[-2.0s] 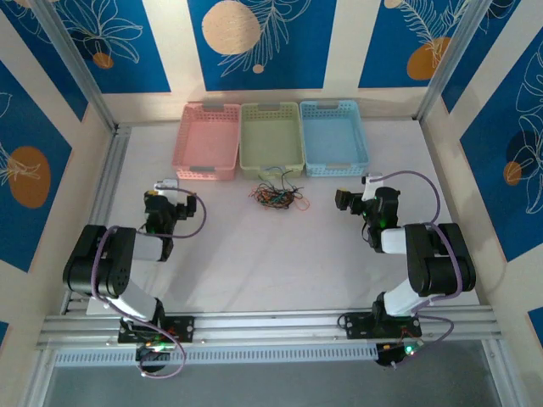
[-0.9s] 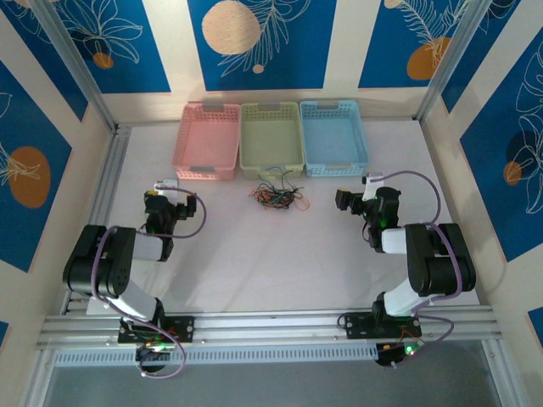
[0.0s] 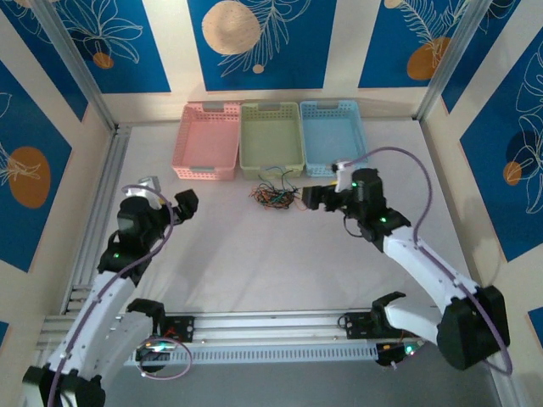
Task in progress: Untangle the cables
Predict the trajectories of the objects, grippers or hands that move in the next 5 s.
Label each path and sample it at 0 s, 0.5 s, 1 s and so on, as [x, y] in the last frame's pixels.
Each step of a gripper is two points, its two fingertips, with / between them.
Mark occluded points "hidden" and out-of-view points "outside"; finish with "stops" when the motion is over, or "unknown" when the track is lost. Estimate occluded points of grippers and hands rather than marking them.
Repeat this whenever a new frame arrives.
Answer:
tangled bundle of cables: [278, 195] [278, 195] [274, 202] [268, 241] [268, 251] [269, 252] [270, 252] stops
short green cable: [277, 192] [277, 192] [275, 200] [271, 238] [270, 248] [271, 248] stops
long orange cable: [271, 198] [271, 198] [267, 205] [261, 243] [260, 253] [261, 253] [262, 253] stops
robot's left gripper: [164, 199]/[190, 191] [170, 215]/[196, 210] [171, 218]/[197, 214] [179, 222]/[202, 217] [200, 225]/[218, 223] [234, 245]/[252, 246] [245, 249]/[259, 251] [248, 251]/[255, 252] [245, 245]/[245, 245] [241, 244]/[243, 245] [241, 241]/[254, 244]
robot's right gripper: [306, 188]/[331, 184] [275, 187]/[296, 186] [269, 190]/[284, 189] [264, 237]/[279, 233] [260, 221]/[276, 216] [264, 239]/[278, 235] [269, 237]/[271, 237] [273, 237]/[274, 237] [275, 234]/[276, 234] stops

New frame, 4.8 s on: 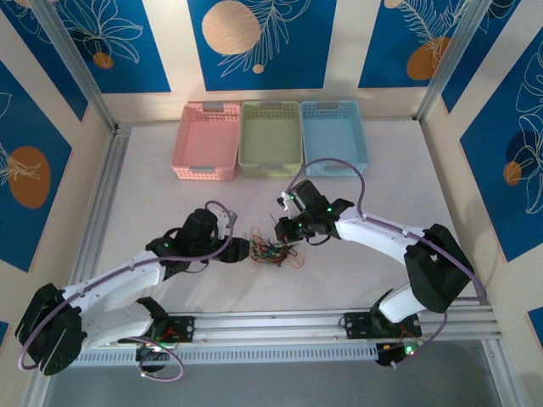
tangled bundle of cables: [273, 252] [274, 252] [272, 248] [287, 235] [308, 226] [304, 220] [303, 211] [302, 210] [303, 212] [309, 212] [311, 210]
short green cable: [275, 246] [275, 246] [274, 242] [284, 237] [296, 237] [291, 234] [294, 231] [298, 237] stops
long orange cable: [265, 249] [265, 250] [262, 245] [251, 229] [232, 218] [210, 203] [202, 185] [204, 184] [215, 192] [232, 204] [240, 214]
robot's left gripper: [238, 246]/[250, 248] [244, 240]/[258, 243] [250, 239]/[251, 239] [222, 222]/[223, 222] [152, 213]/[153, 213] [122, 189]/[123, 189] [108, 158]/[109, 158] [106, 147]/[107, 148] [165, 175]/[166, 175] [155, 183]/[156, 183] [205, 217]/[206, 217]
robot's right gripper: [278, 235]/[278, 234] [277, 236]/[277, 236] [277, 236]/[277, 236] [300, 220]/[301, 220] [335, 216]/[336, 216] [337, 217]/[337, 217] [338, 213]/[338, 213] [343, 212]/[344, 212] [347, 212]/[347, 212] [357, 204]/[357, 204] [350, 202]/[362, 210]

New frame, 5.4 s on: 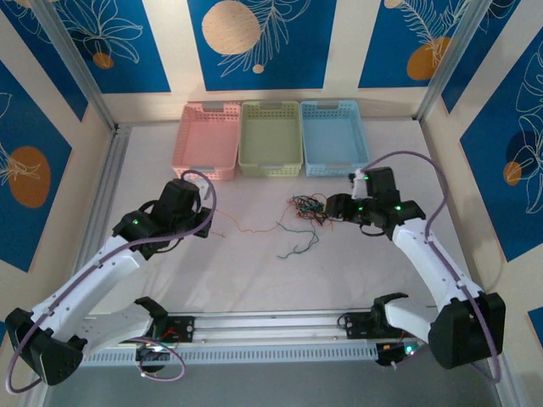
short green cable: [300, 241] [300, 241] [300, 241] [300, 238] [283, 233] [271, 217] [252, 189] [232, 162] [217, 148] [209, 149] [208, 148]
long orange cable: [247, 221] [240, 201] [239, 200] [243, 207] [245, 210] [246, 211] [246, 212] [247, 212] [247, 213] [247, 213] [242, 206]
robot's left gripper: [206, 213]/[207, 213] [179, 189]/[180, 189] [179, 185]/[179, 185] [181, 194]/[182, 195] [185, 196]/[185, 196] [185, 196]/[186, 196] [186, 197]/[187, 197] [186, 197]/[187, 198] [186, 198]/[187, 198] [187, 198]/[187, 198] [173, 192]/[174, 192]
robot's right gripper: [327, 207]/[340, 209] [282, 223]/[293, 220] [272, 225]/[286, 219] [273, 223]/[273, 223] [248, 211]/[248, 211] [247, 191]/[247, 191] [220, 139]/[220, 139] [212, 112]/[212, 112] [209, 109]/[219, 111] [231, 114]/[242, 113] [305, 202]/[317, 203]

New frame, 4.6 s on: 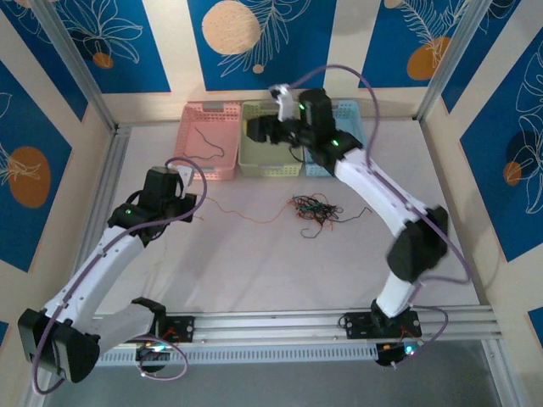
tangled bundle of cables: [316, 211] [316, 211] [316, 211] [316, 211] [316, 211] [316, 211] [317, 211] [316, 211] [322, 210] [331, 209] [342, 210]
long orange cable: [247, 213] [241, 205] [237, 200] [238, 201] [238, 202] [240, 203] [240, 203] [238, 192] [229, 184] [210, 187] [169, 217]
robot's left gripper: [186, 198]/[187, 198] [172, 191]/[173, 192] [172, 192]/[173, 192] [173, 192]/[173, 192] [174, 193]/[174, 193] [176, 193]/[176, 193] [176, 193]/[176, 193] [175, 193]/[175, 193] [133, 172]/[134, 172] [106, 177]/[107, 177] [96, 172]/[97, 172]
robot's right gripper: [244, 125]/[256, 122] [311, 208]/[324, 210] [304, 206]/[315, 209] [303, 208]/[316, 212] [299, 201]/[314, 203] [299, 215]/[313, 206] [305, 218]/[314, 207] [303, 211]/[303, 211] [309, 200]/[310, 200] [371, 209]/[372, 209] [381, 209]/[381, 210]

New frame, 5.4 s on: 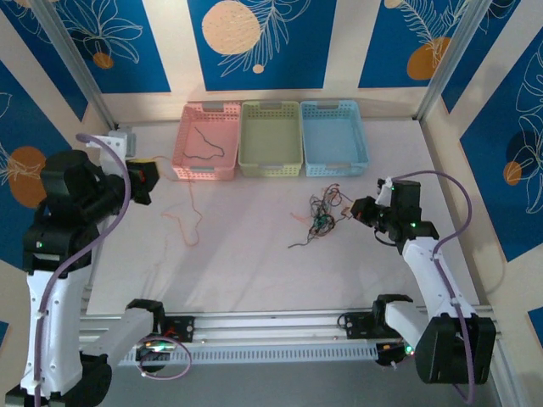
tangled bundle of cables: [323, 215] [312, 220] [306, 224] [303, 226] stops
long orange cable: [181, 203] [213, 224] [229, 233] [233, 235] [236, 236] [238, 235] [243, 230] [248, 224] [247, 225] [257, 218] [269, 208]
robot's left gripper: [155, 162]/[156, 162] [195, 197]/[195, 197] [208, 234]/[210, 233] [206, 238]/[218, 234] [205, 233]/[219, 230] [213, 234]/[217, 233] [223, 224]/[224, 224] [228, 216]/[229, 216] [230, 218]/[230, 217] [229, 218]/[230, 218] [195, 214]/[217, 213]
robot's right gripper: [353, 206]/[354, 207] [342, 212]/[343, 212] [331, 219]/[332, 219] [329, 221]/[330, 221] [326, 222]/[330, 223] [331, 207]/[344, 209] [320, 206]/[331, 207] [259, 253]/[269, 238] [230, 246]/[241, 228] [229, 239]/[229, 239] [256, 200]/[256, 199]

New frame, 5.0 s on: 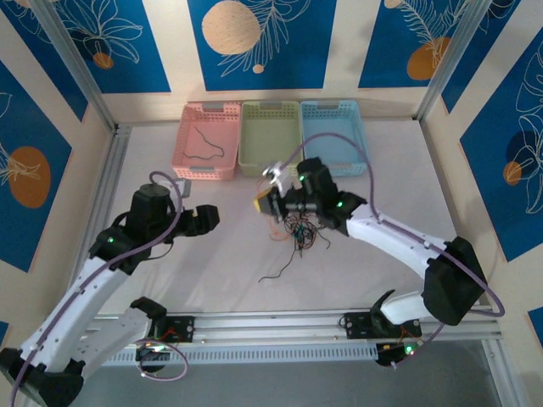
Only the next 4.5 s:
tangled bundle of cables: [301, 227] [301, 227] [301, 227] [301, 227] [301, 227] [301, 227] [299, 229] [290, 234] stops
long orange cable: [269, 208] [322, 133] [323, 138] [324, 143] stops
robot's left gripper: [196, 214]/[217, 212] [170, 226]/[195, 227] [168, 228]/[193, 231] [168, 229]/[194, 231] [175, 230]/[199, 233] [202, 235]/[220, 234] [207, 238]/[224, 237] [228, 238]/[242, 238] [255, 244]/[267, 244] [274, 237]/[282, 236]
robot's right gripper: [255, 201]/[255, 201] [308, 108]/[308, 108] [314, 119]/[315, 120] [315, 115]/[324, 120] [315, 164]/[326, 166] [317, 212]/[324, 214] [317, 218]/[317, 218] [285, 213]/[286, 213] [293, 213]/[293, 213] [304, 212]/[304, 212]

